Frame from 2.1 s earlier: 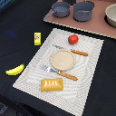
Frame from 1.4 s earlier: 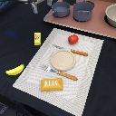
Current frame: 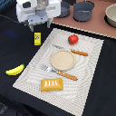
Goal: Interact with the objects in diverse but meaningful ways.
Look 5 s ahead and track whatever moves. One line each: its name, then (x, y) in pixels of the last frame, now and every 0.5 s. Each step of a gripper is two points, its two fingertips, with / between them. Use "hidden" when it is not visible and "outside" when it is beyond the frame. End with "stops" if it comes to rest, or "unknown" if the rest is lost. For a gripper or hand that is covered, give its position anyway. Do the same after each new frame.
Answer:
small yellow box: (38, 39) (38, 39) (38, 39) (38, 39) (39, 38) (40, 36) (41, 33) (42, 35) (41, 44) (37, 53) (33, 62)
gripper: (34, 28)/(48, 25) (33, 34)/(47, 31) (31, 38)/(45, 35) (31, 40)/(44, 38) (36, 40)/(43, 38) (36, 36)/(42, 35) (37, 33)/(44, 32) (38, 35)/(46, 33) (38, 43)/(45, 42) (33, 53)/(41, 52) (28, 62)/(36, 62)

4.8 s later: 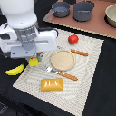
small yellow box: (35, 59) (31, 68) (31, 72) (31, 77) (31, 78) stops
gripper: (30, 59)/(38, 58) (26, 68)/(34, 68) (25, 76)/(33, 76) (23, 78)/(36, 78) (17, 70)/(37, 70) (11, 68)/(31, 63) (10, 71)/(25, 59) (13, 72)/(21, 57) (10, 72)/(13, 57) (12, 73)/(15, 58) (15, 74)/(16, 60)

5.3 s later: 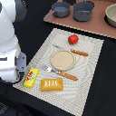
toy banana: (15, 71) hidden hidden hidden hidden (51, 48) (61, 49) (66, 53) (65, 56) (63, 59) (63, 59)
gripper: (16, 74)/(17, 60) (16, 72)/(17, 63) (17, 69)/(17, 66) (20, 65)/(20, 61) (36, 54)/(36, 51) (52, 47)/(51, 44) (62, 51)/(62, 48) (68, 55)/(67, 52) (65, 58)/(64, 55) (65, 62)/(64, 52) (73, 54)/(70, 41)

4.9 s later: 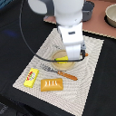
red toy tomato: hidden (73, 39) (73, 39) (73, 39) (73, 39) (73, 39) (72, 38) (72, 34) (72, 30) (65, 31) (55, 36)
gripper: (71, 57)/(69, 44) (80, 45)/(75, 34) (81, 40)/(76, 29) (78, 40)/(72, 29) (76, 42)/(70, 31) (75, 42)/(69, 32) (74, 44)/(68, 34) (74, 41)/(71, 35) (75, 35)/(72, 28) (65, 32)/(63, 25) (53, 41)/(52, 34)

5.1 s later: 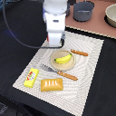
red toy tomato: (53, 38) hidden hidden (31, 53) stops
gripper: (51, 43)/(50, 36) (39, 50)/(40, 42) (33, 53)/(35, 46) (30, 54)/(32, 47) (30, 57)/(33, 44) (37, 52)/(40, 40) (47, 46)/(50, 33) (54, 49)/(57, 36) (57, 61)/(59, 46) (57, 75)/(60, 59) (53, 82)/(57, 65)

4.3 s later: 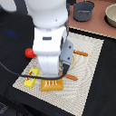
toy bread loaf: (52, 85) (52, 85) (52, 85) (52, 85) (52, 85) (52, 85) (52, 86) hidden hidden (38, 65) (37, 56)
gripper: (57, 70)/(60, 54) (54, 82)/(59, 64) (50, 85)/(55, 68) (50, 90)/(54, 73) (50, 91)/(51, 74) (48, 91)/(50, 77) (49, 90)/(50, 80) (46, 87)/(48, 74) (38, 77)/(41, 65) (33, 69)/(36, 57) (31, 58)/(33, 47)

